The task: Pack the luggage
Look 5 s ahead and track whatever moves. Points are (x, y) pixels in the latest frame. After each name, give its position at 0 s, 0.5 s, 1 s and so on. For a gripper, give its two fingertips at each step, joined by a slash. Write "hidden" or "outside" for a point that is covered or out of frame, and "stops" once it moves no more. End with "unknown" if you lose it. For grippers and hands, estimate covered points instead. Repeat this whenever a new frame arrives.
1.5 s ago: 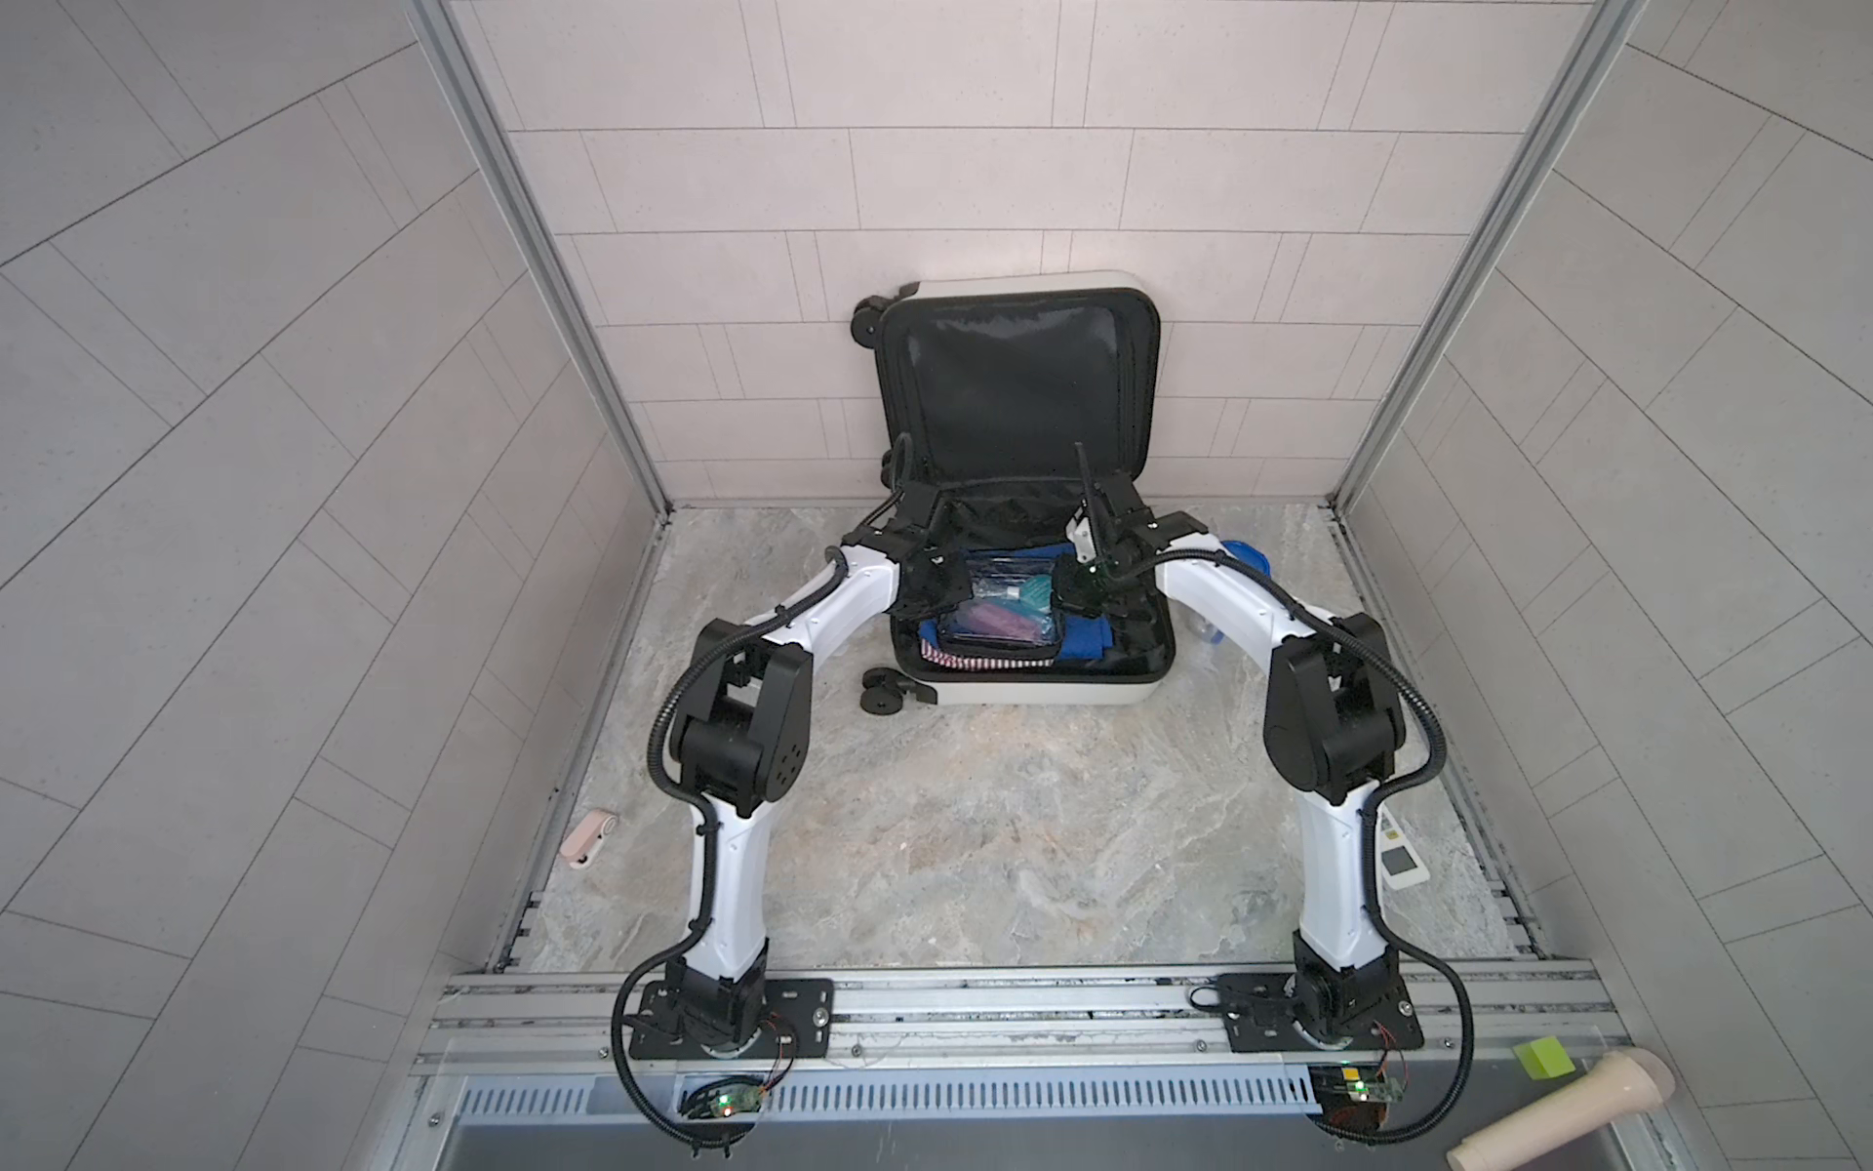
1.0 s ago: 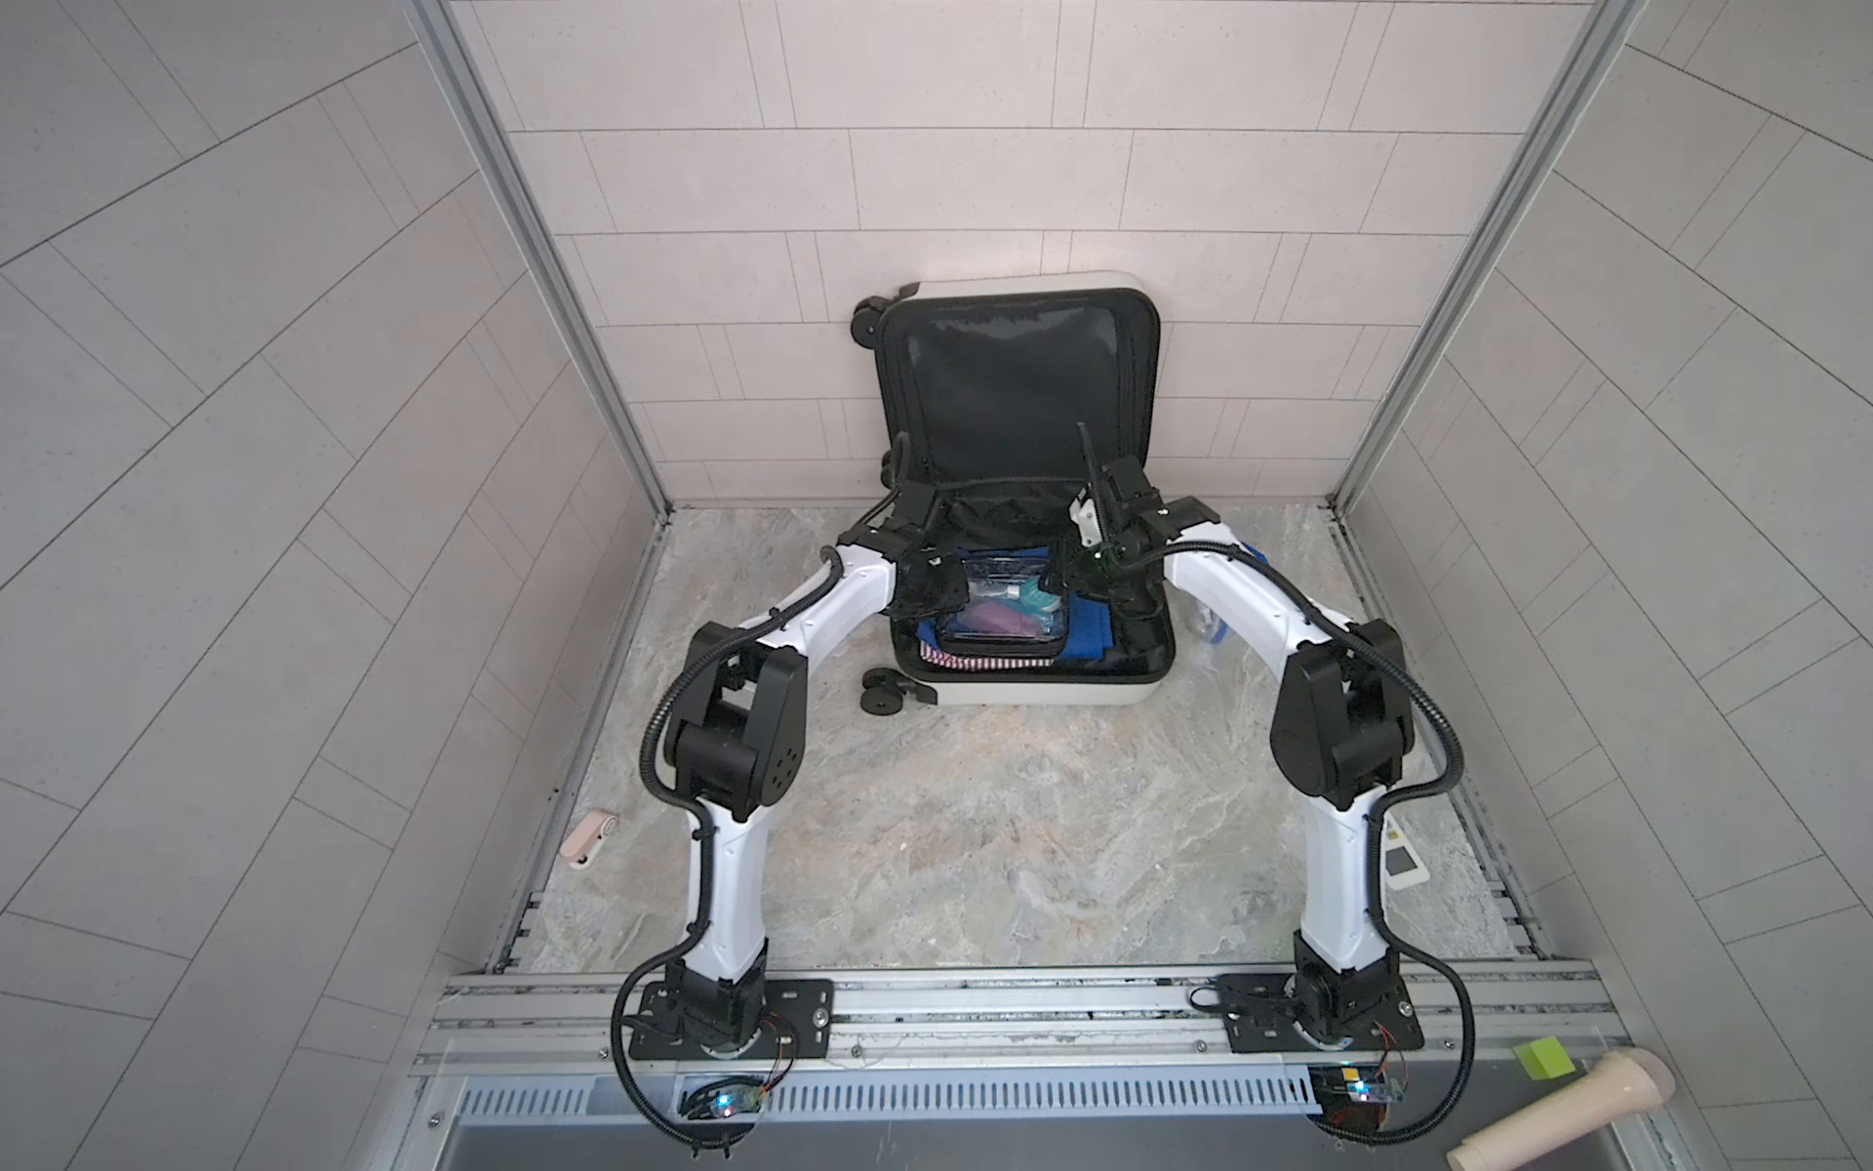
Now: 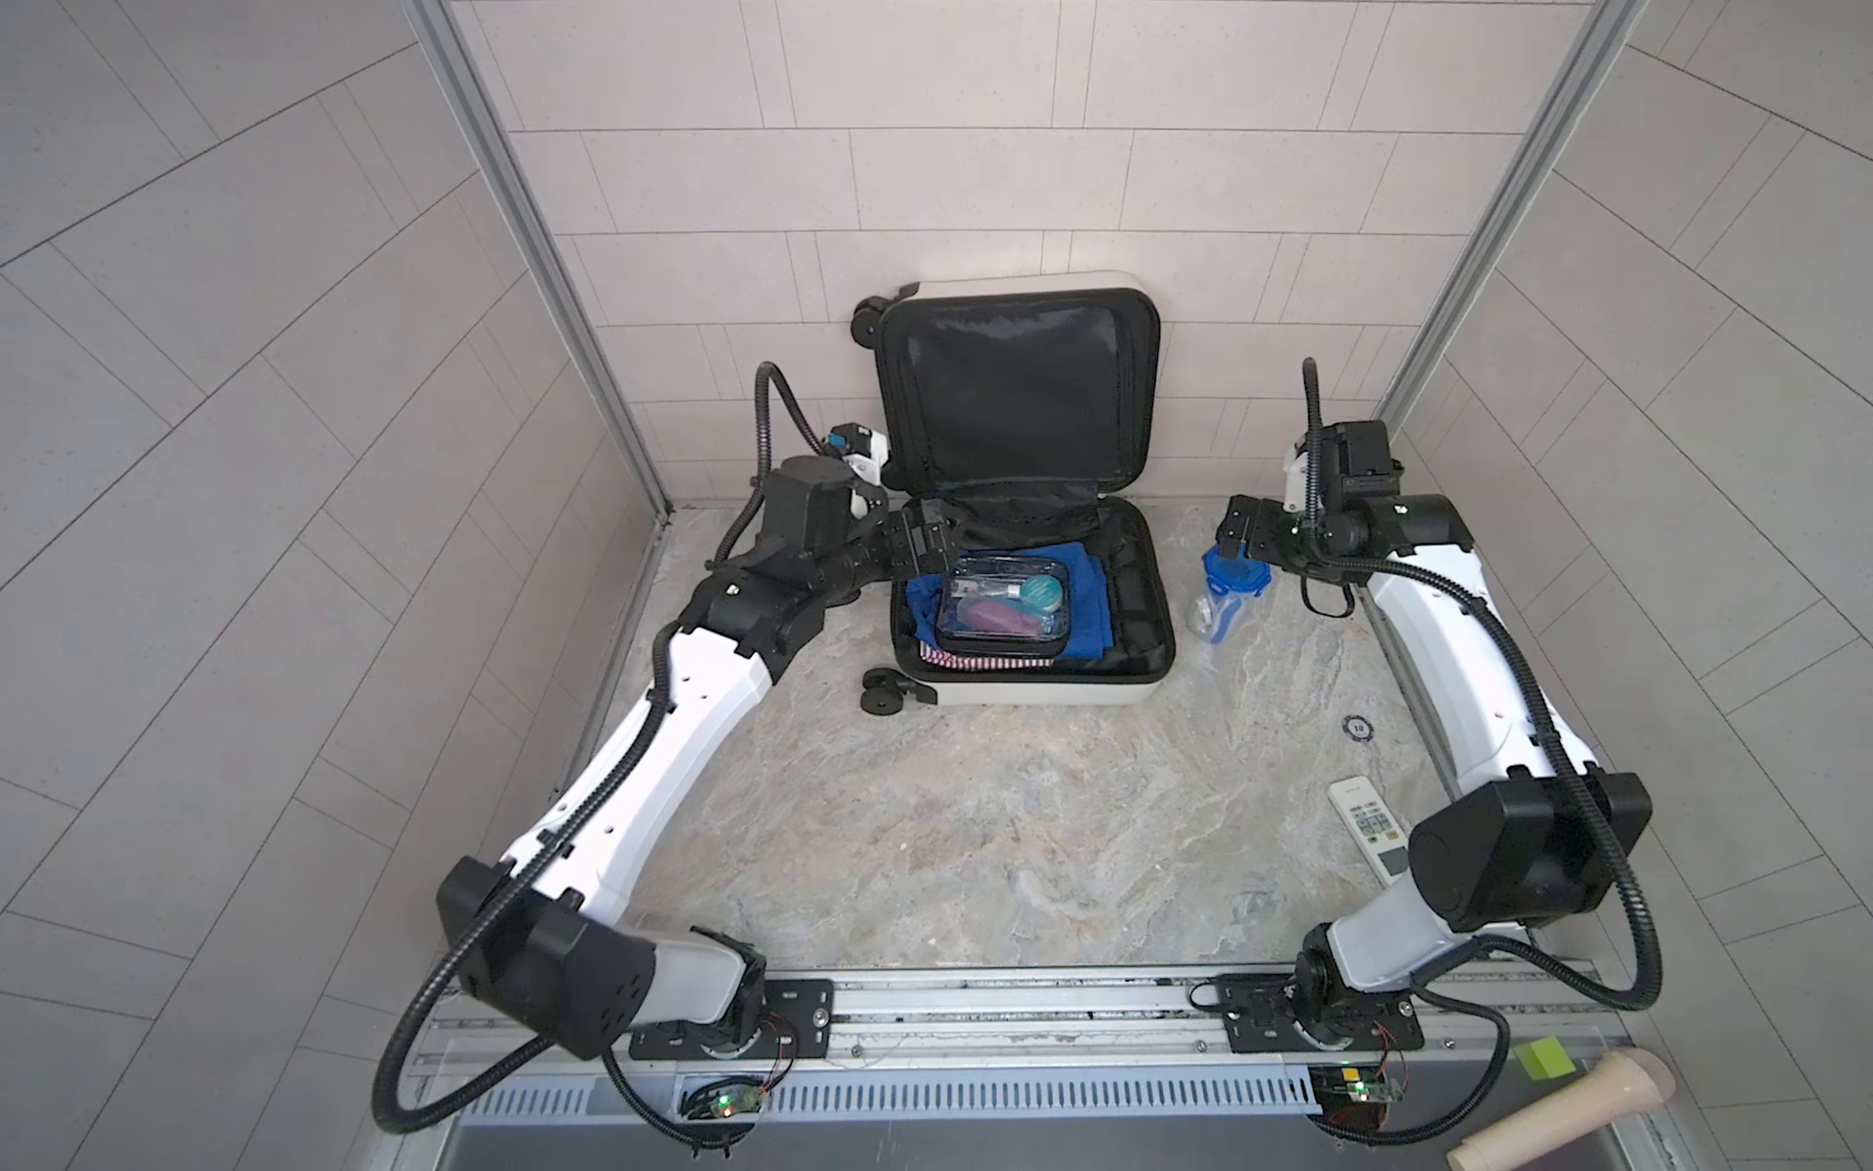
left gripper: (954, 565)/(954, 521) (971, 624)/(976, 579) (988, 682)/(998, 636) (999, 728)/(1014, 680) (993, 724)/(1007, 675) (995, 729)/(1007, 682) (995, 729)/(1007, 682) (995, 729)/(1007, 682) (996, 729)/(1008, 682) (997, 728)/(1009, 681) (981, 697)/(992, 652)
right gripper: (1217, 545)/(1229, 504) (1210, 556)/(1219, 515) (1203, 568)/(1208, 527) (1196, 578)/(1199, 537) (1189, 585)/(1192, 542) (1181, 585)/(1184, 542) (1178, 585)/(1179, 542) (1171, 581)/(1172, 539) (1166, 572)/(1168, 531) (1169, 565)/(1169, 525) (1179, 552)/(1181, 512)

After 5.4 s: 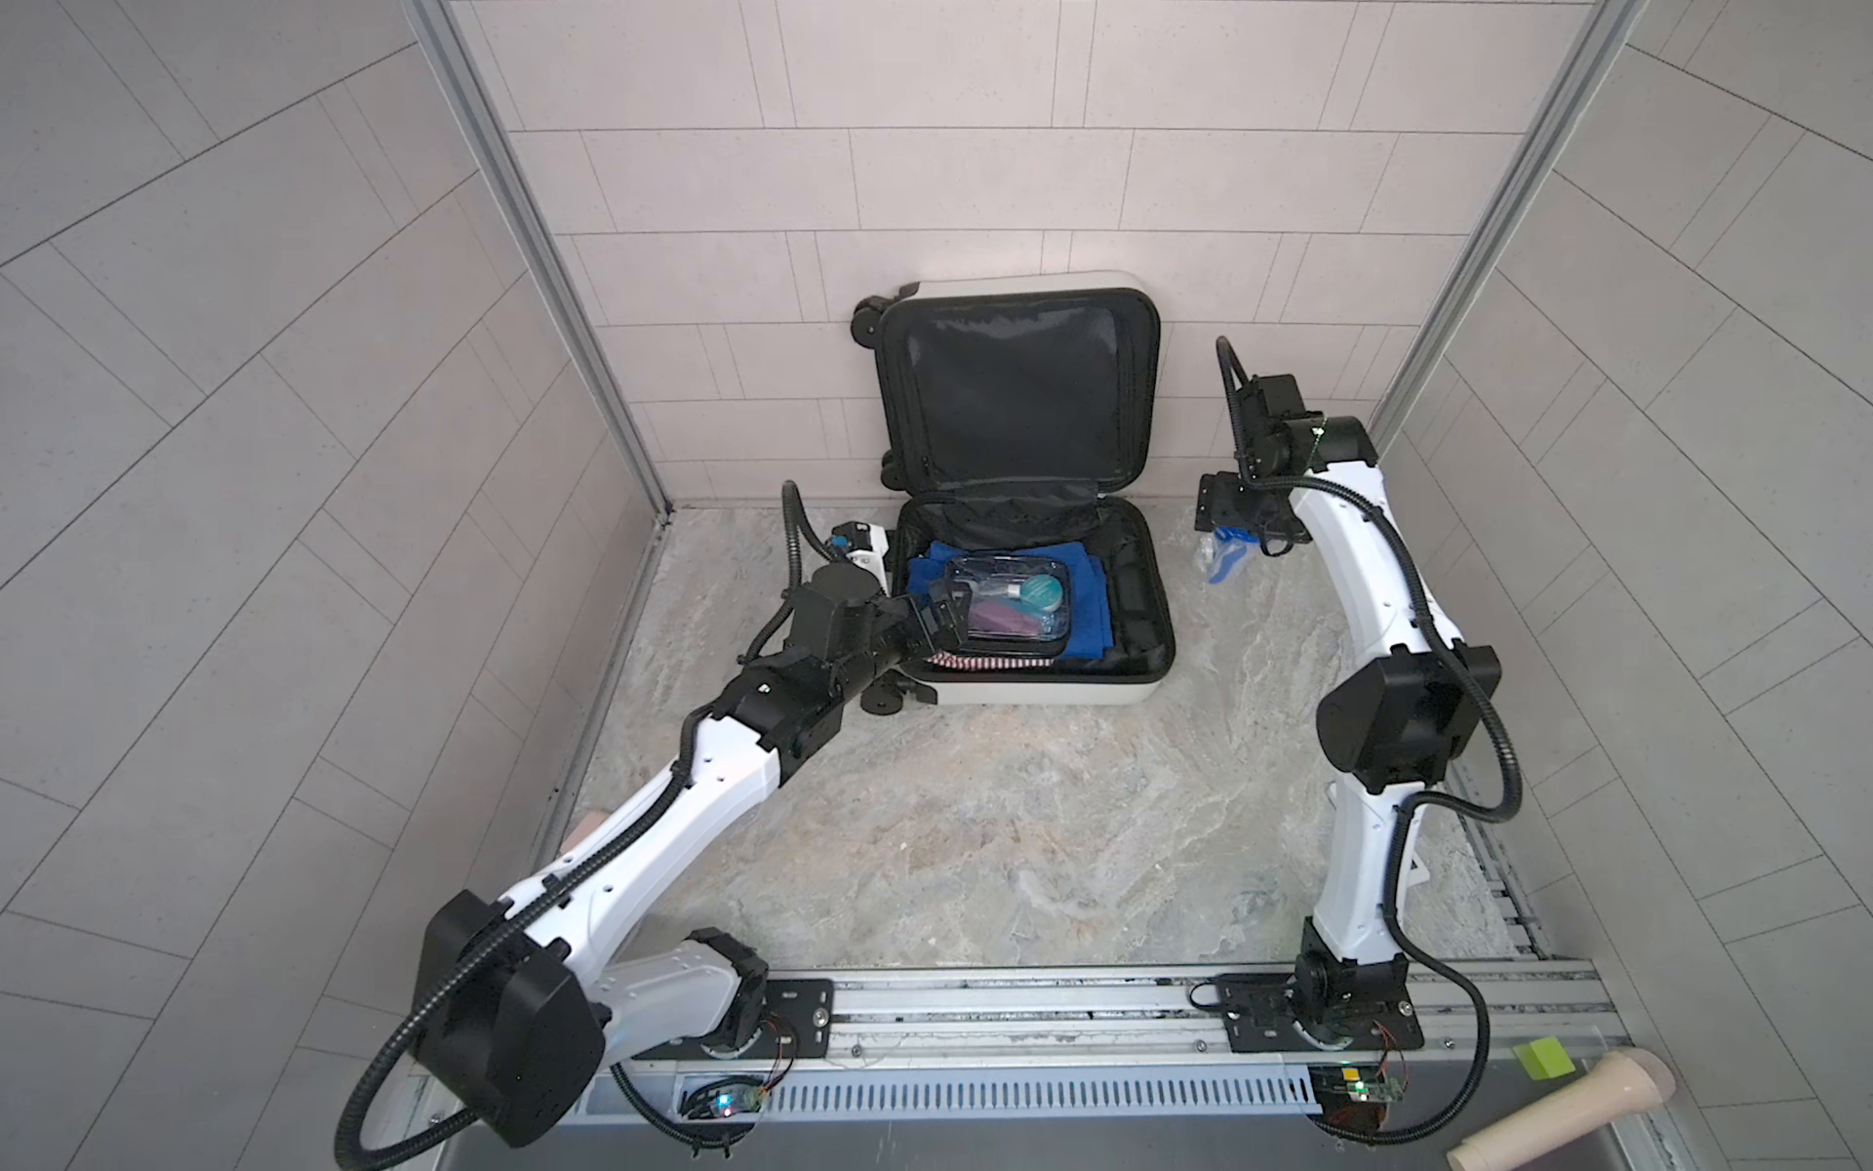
clear container with blue lid: (1229, 542) (1131, 524) (1032, 507) (989, 524) stops
left gripper: (954, 638)/(963, 597) (963, 626)/(970, 588) (973, 614)/(976, 579) (975, 612)/(978, 577) (972, 612)/(975, 577) (966, 615)/(969, 580) (928, 594)/(921, 549) (899, 561)/(888, 516) (892, 493)/(884, 450) (887, 434)/(881, 394) (887, 413)/(884, 375)
right gripper: (1197, 527)/(1203, 483) (1125, 518)/(1124, 479) (1053, 508)/(1046, 475) (1018, 521)/(1010, 492) (1021, 530)/(1013, 501) (1051, 536)/(1042, 495) (1052, 511)/(1046, 475) (1043, 524)/(1038, 492) (1083, 516)/(1081, 477) (1123, 529)/(1124, 485) (1158, 615)/(1161, 569)

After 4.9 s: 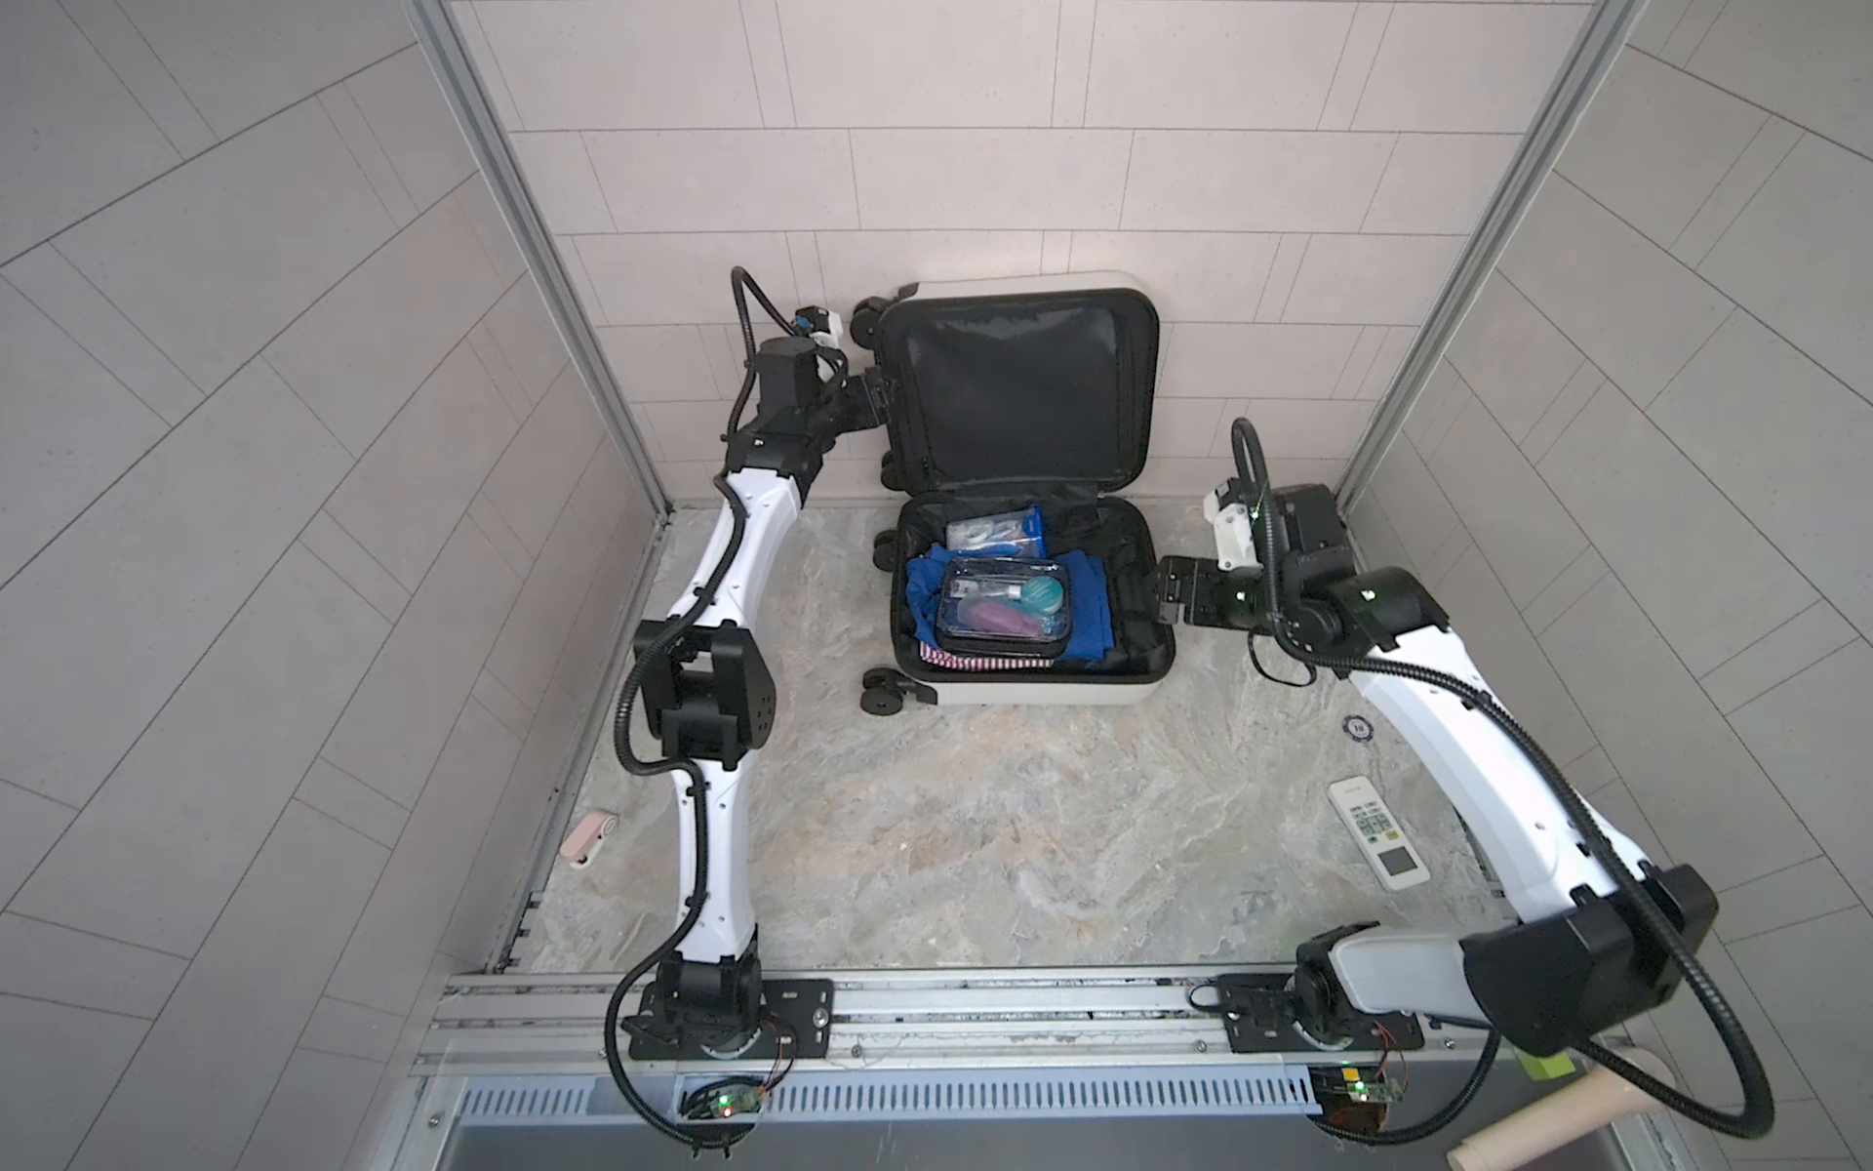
left gripper: (887, 416)/(884, 378) (890, 401)/(887, 366) (895, 386)/(892, 354) (900, 384)/(898, 349) (906, 384)/(904, 347) (912, 399)/(909, 363) (901, 422)/(898, 392) (893, 430)/(887, 407) (887, 413)/(881, 398) (884, 420)/(879, 405) (884, 464)/(876, 451)
right gripper: (1156, 609)/(1159, 562) (1165, 641)/(1168, 594) (1160, 644)/(1165, 597) (1160, 648)/(1167, 602) (1161, 653)/(1169, 608) (1166, 646)/(1176, 600) (1171, 639)/(1179, 593) (1176, 650)/(1182, 603) (1174, 662)/(1182, 618) (1159, 666)/(1170, 623) (1163, 674)/(1177, 633)

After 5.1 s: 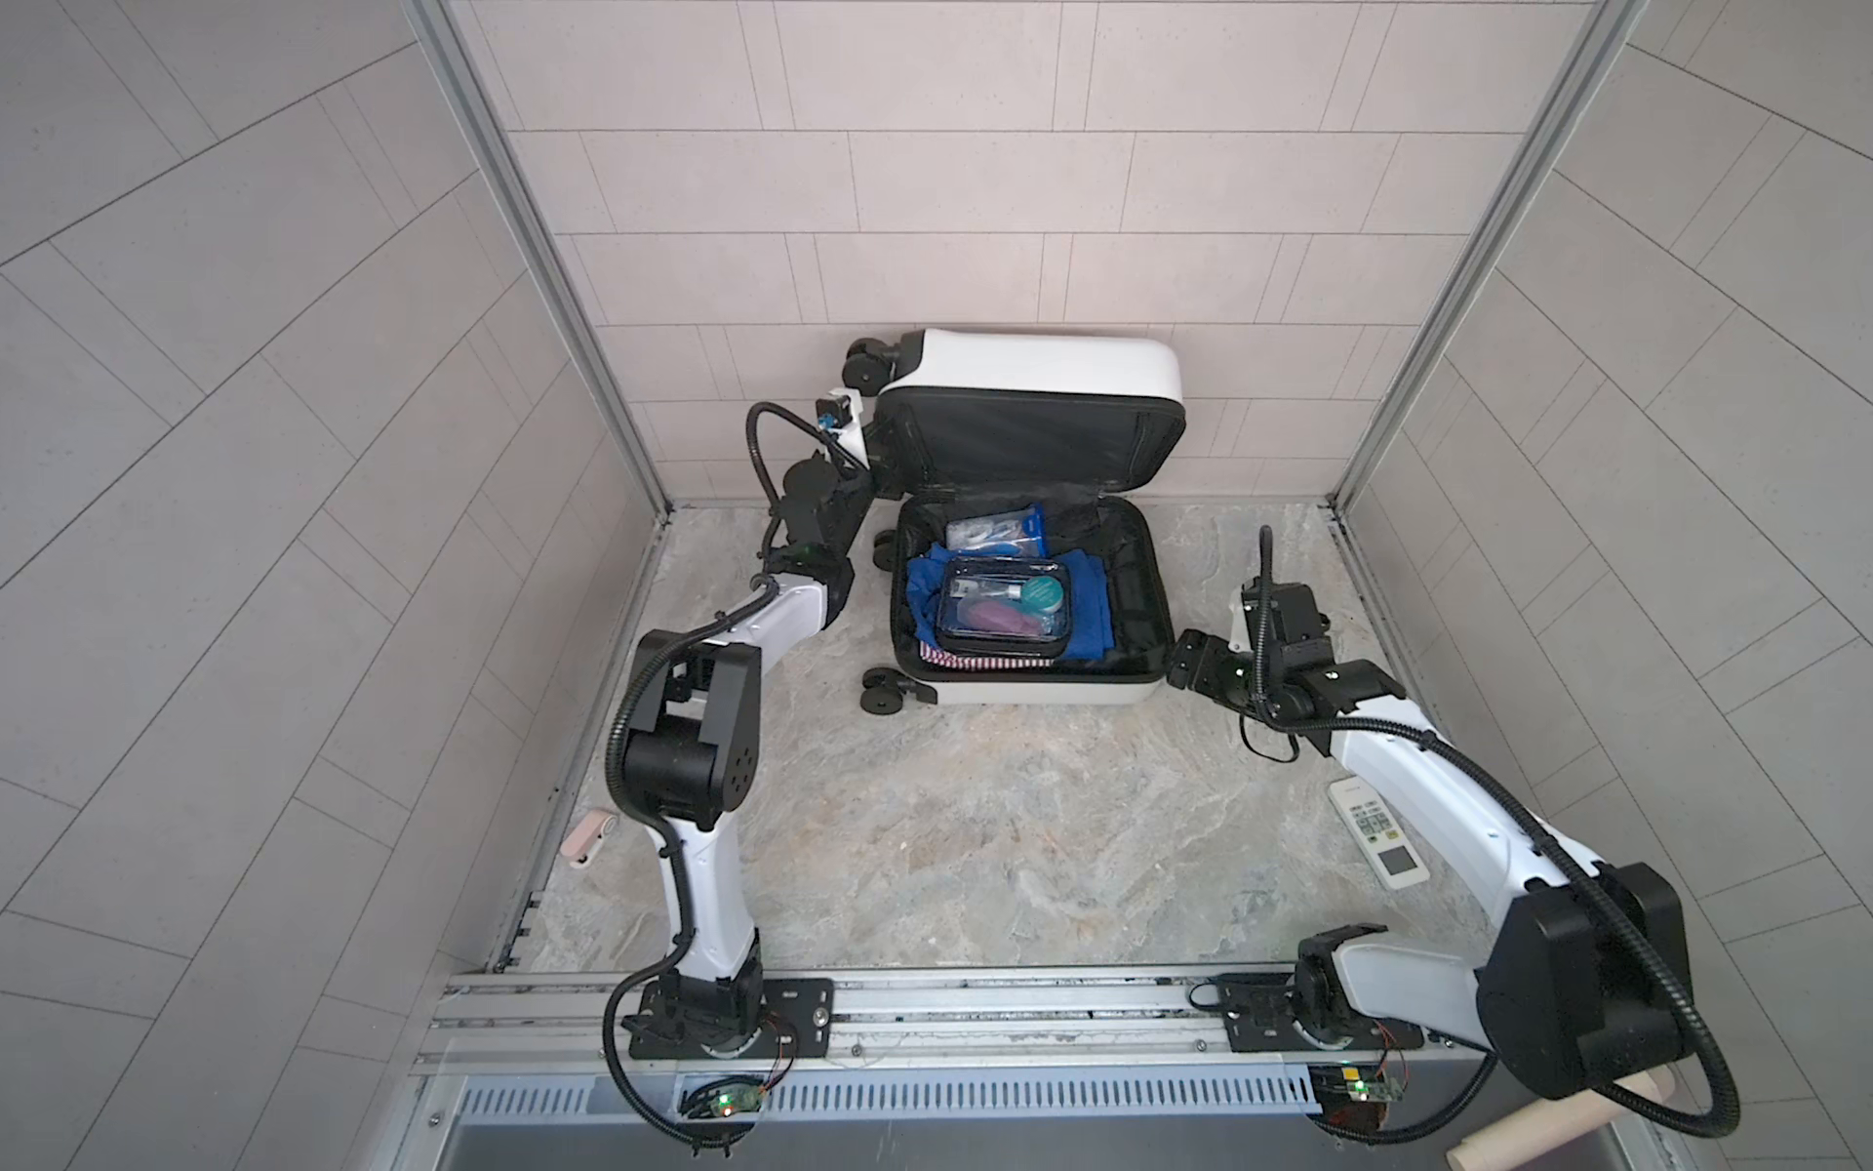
white wheeled suitcase: (1021, 515) (1039, 565) (1034, 575) (1033, 577) (1033, 577) (1004, 580) (980, 583) (980, 583) (980, 583) (995, 591) (1036, 603)
left gripper: (884, 474)/(875, 463) (916, 606)/(901, 594) (870, 682)/(857, 631) (875, 664)/(857, 615) (881, 568)/(857, 533) (881, 559)/(860, 524) (849, 559)/(825, 524) (829, 614)/(807, 581) (823, 653)/(802, 621) (863, 673)/(843, 641) (939, 741)/(922, 708)
right gripper: (1165, 676)/(1179, 635) (1179, 673)/(1197, 635) (1199, 688)/(1219, 650) (1195, 654)/(1210, 619) (1165, 580)/(1191, 547) (1106, 580)/(1133, 547) (1124, 600)/(1150, 565) (1151, 668)/(1176, 633) (1138, 714)/(1162, 679) (1141, 685)/(1165, 653) (1191, 682)/(1214, 647)

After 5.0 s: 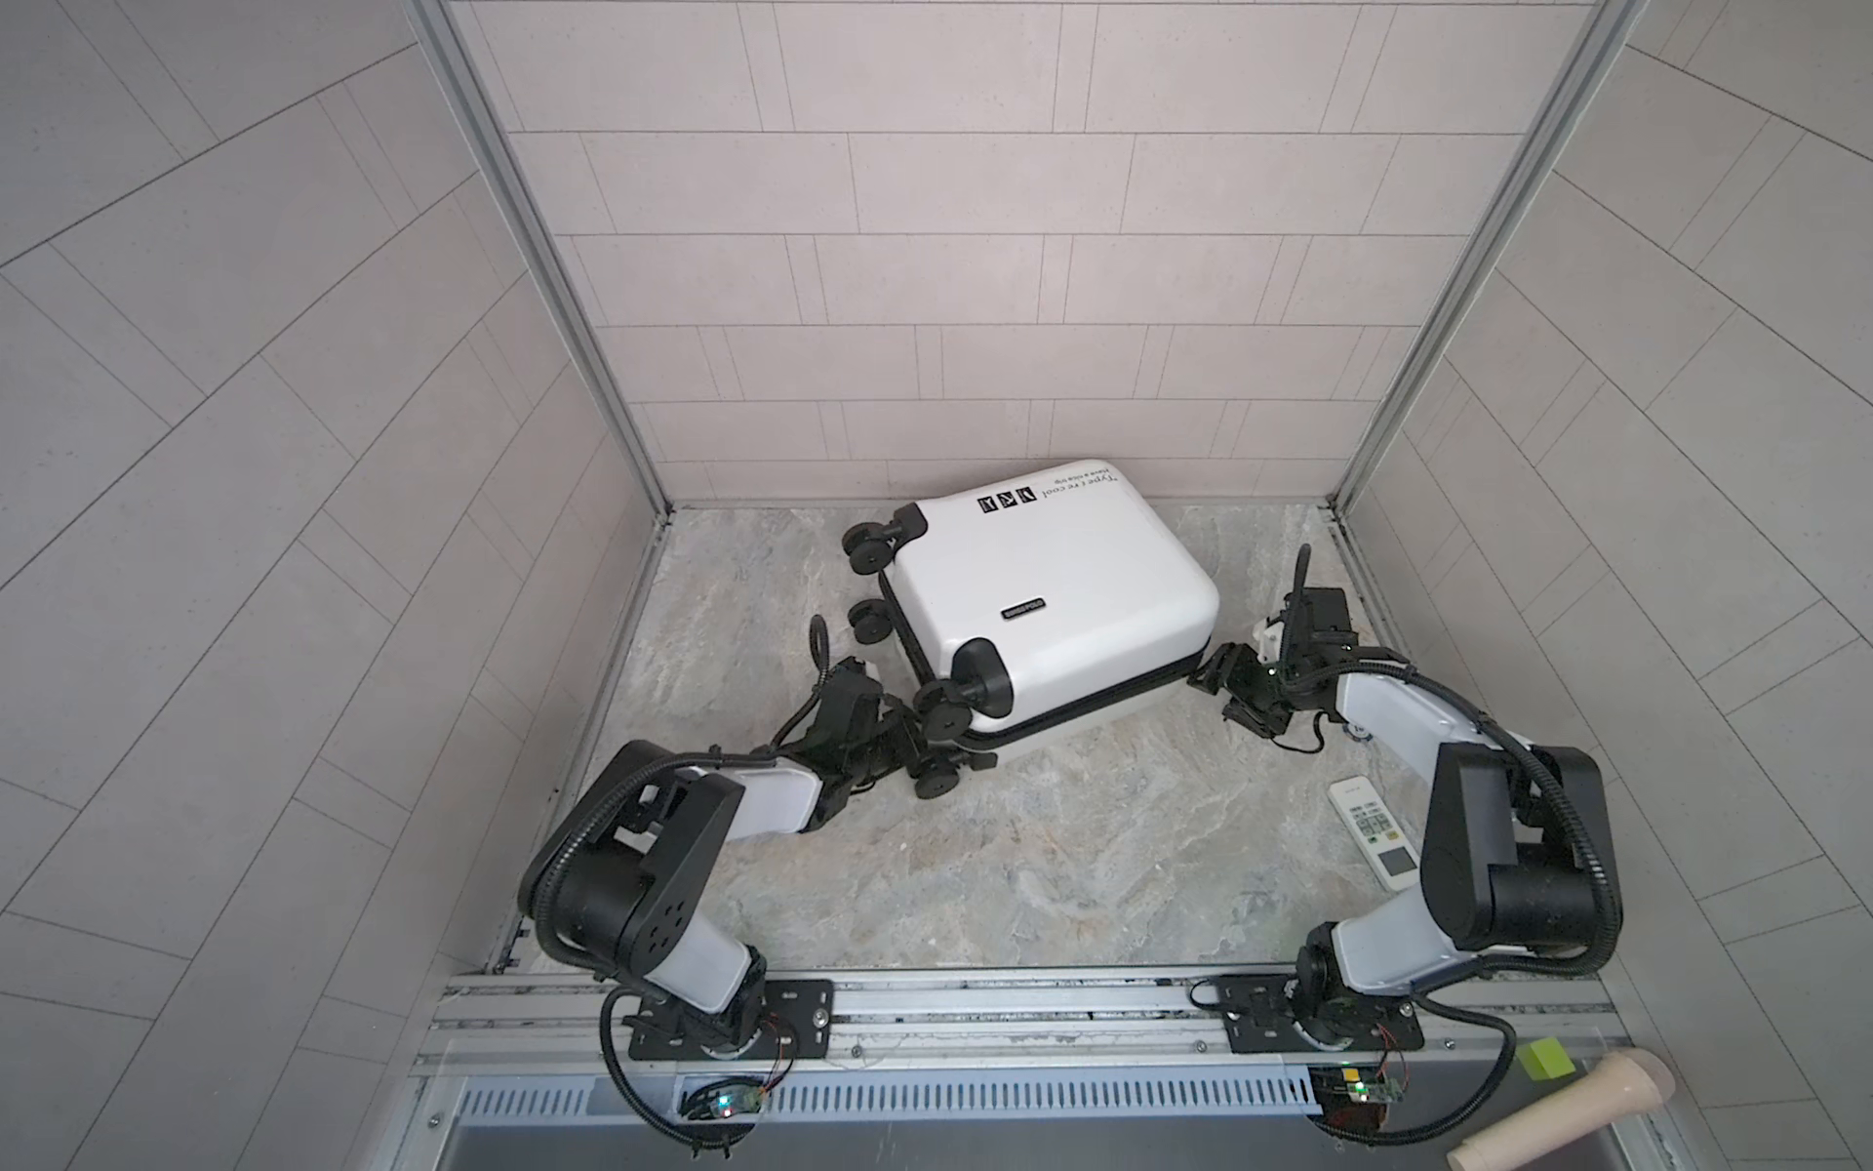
left gripper: (939, 741)/(922, 708) (879, 680)/(863, 641) (849, 632)/(834, 591) (865, 603)/(849, 567) (877, 615)/(863, 584) (893, 674)/(879, 645) (922, 720)/(905, 691) (935, 734)/(920, 702) (906, 721)/(899, 691) (926, 704)/(918, 672) (959, 714)/(955, 674)
right gripper: (1191, 682)/(1214, 647) (1195, 693)/(1220, 658) (1192, 698)/(1217, 663) (1179, 694)/(1203, 658) (1166, 678)/(1190, 641) (1155, 641)/(1173, 603) (1146, 597)/(1149, 559) (1156, 577)/(1170, 539) (1194, 574)/(1214, 536) (1129, 652)/(1137, 606) (1087, 697)/(1088, 647)

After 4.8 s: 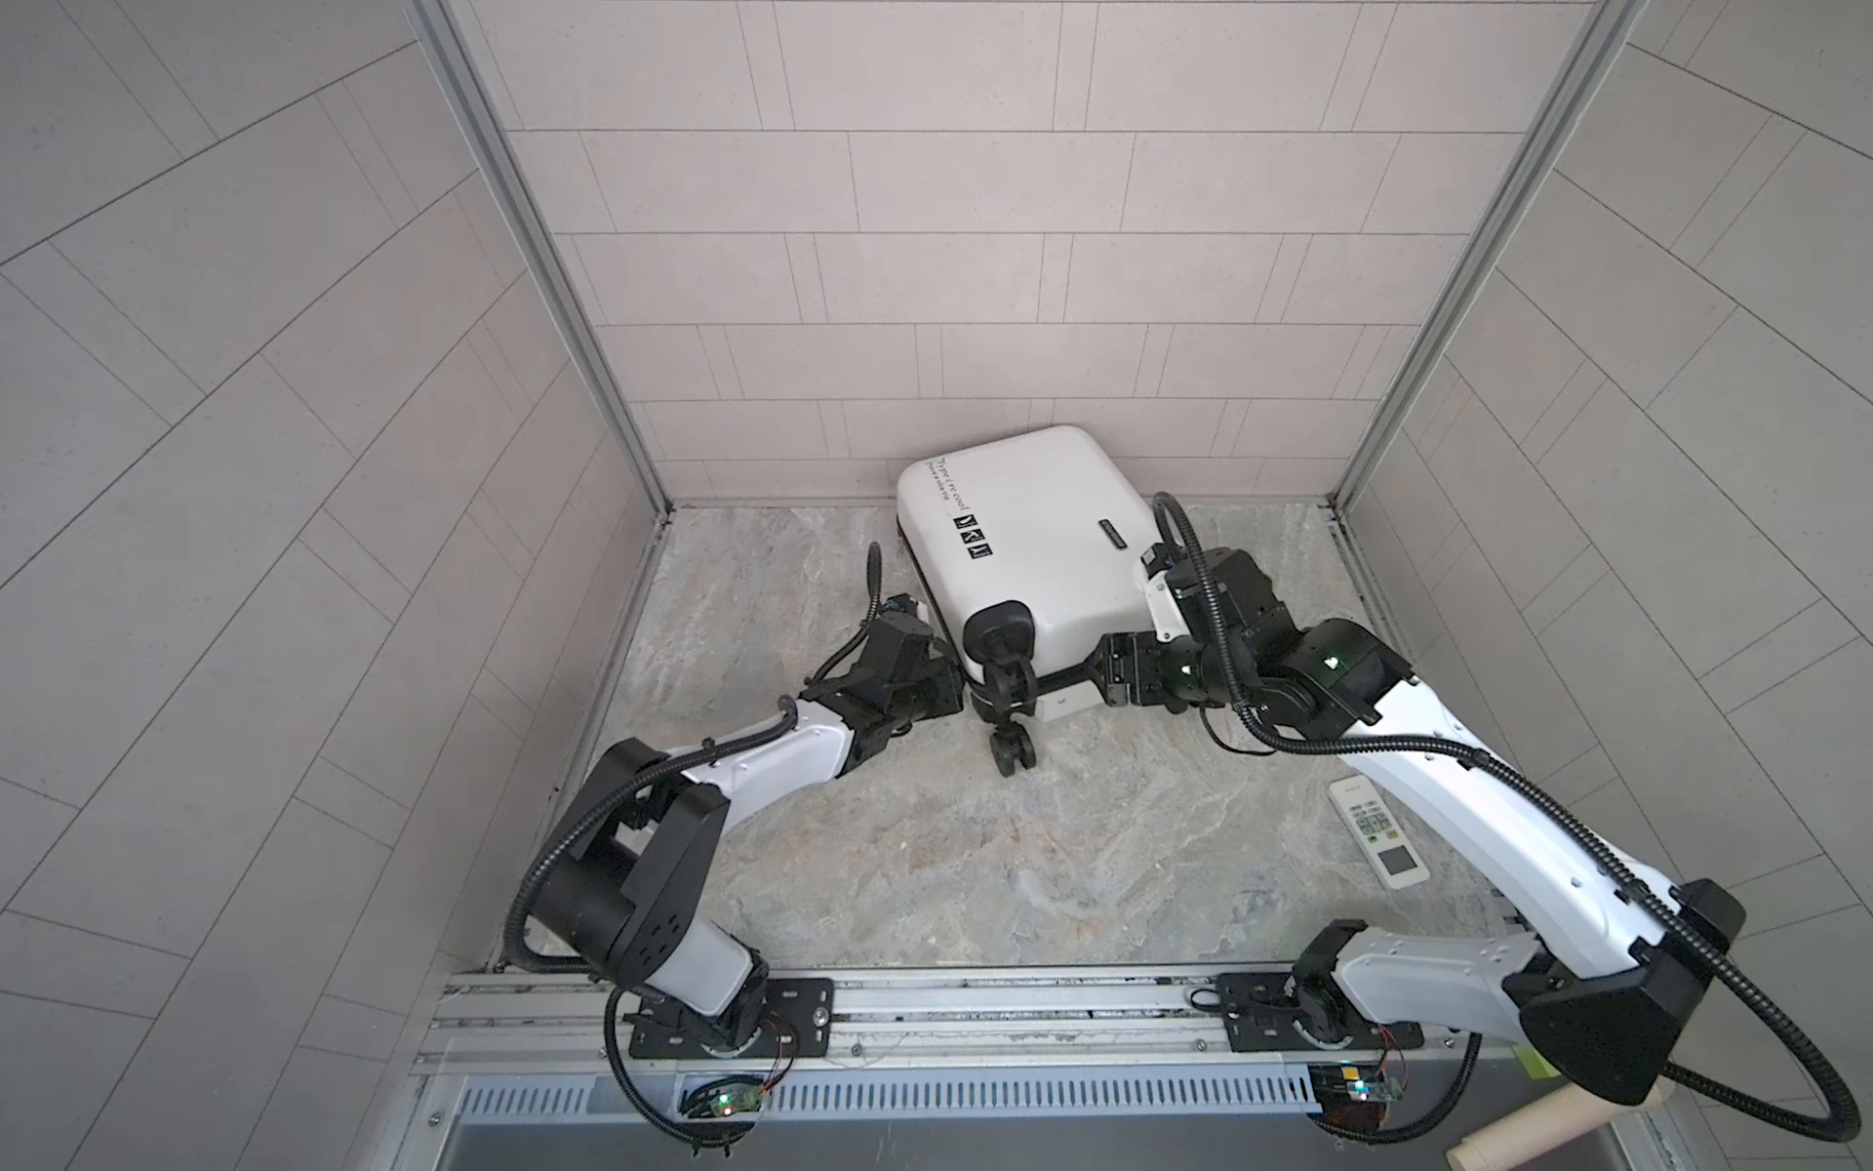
left gripper: (963, 703)/(954, 667) (951, 737)/(956, 687) (948, 749)/(960, 688) (966, 741)/(986, 688) (964, 716)/(984, 670) (970, 700)/(988, 667) (980, 686)/(991, 669) (983, 677)/(989, 667) (985, 683)/(989, 674) (989, 696)/(992, 687) (995, 707)/(998, 699)
right gripper: (1097, 691)/(1100, 641) (1065, 708)/(1062, 660) (1036, 711)/(1030, 667) stops

